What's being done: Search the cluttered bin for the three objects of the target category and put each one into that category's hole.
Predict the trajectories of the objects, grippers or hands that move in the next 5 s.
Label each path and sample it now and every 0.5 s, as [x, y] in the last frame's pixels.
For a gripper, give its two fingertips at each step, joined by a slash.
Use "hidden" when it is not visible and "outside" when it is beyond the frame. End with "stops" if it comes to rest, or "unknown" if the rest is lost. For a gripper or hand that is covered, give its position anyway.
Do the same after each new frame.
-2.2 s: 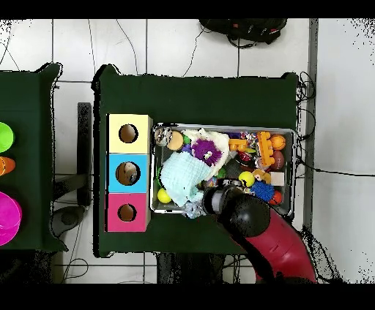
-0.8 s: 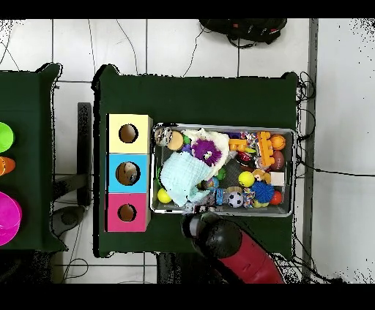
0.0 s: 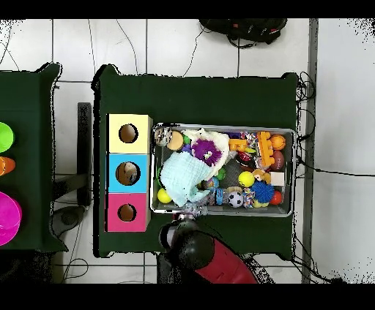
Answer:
gripper: [182, 219]/[183, 231] [172, 223]/[173, 235] [177, 226]/[177, 238] [190, 225]/[189, 237] [184, 226]/[184, 238] [181, 228]/[181, 240] [192, 228]/[190, 240] [191, 229]/[189, 240] [188, 228]/[187, 240] [187, 226]/[186, 238] [189, 223]/[187, 235]

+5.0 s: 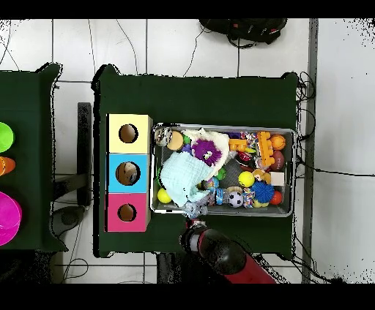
gripper: [188, 223]/[187, 235] [188, 223]/[187, 235] [186, 223]/[185, 234] [185, 222]/[184, 234] [188, 220]/[186, 231] [190, 215]/[188, 227] [192, 211]/[191, 222] [191, 205]/[190, 216] [190, 198]/[188, 210] [194, 202]/[194, 202] [196, 202]/[196, 202]

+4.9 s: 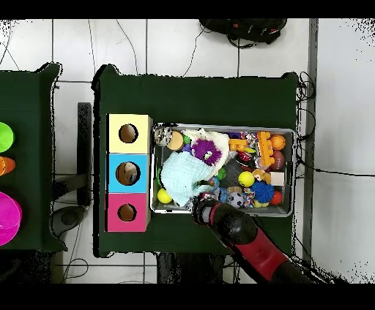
gripper: [196, 202]/[196, 202] [196, 202]/[196, 202] [200, 203]/[200, 204] [205, 204]/[203, 215] [203, 211]/[201, 223] [196, 216]/[194, 228] [195, 217]/[194, 228] [190, 226]/[189, 237] [190, 224]/[189, 235] [189, 223]/[189, 234] [190, 219]/[190, 230]

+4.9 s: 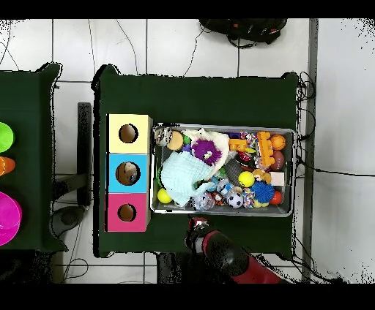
gripper: [189, 221]/[189, 232] [190, 220]/[189, 231] [189, 220]/[188, 231] [188, 223]/[188, 235] [196, 230]/[198, 242] [206, 228]/[210, 239] [215, 221]/[220, 230] [217, 218]/[222, 227] [213, 218]/[218, 227] [210, 218]/[215, 227] [214, 222]/[218, 233]

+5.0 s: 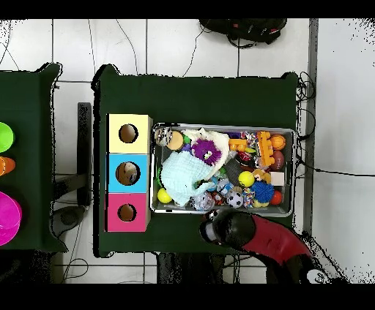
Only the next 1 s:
gripper: [215, 217]/[220, 229] [220, 199]/[224, 210] [219, 181]/[223, 192]

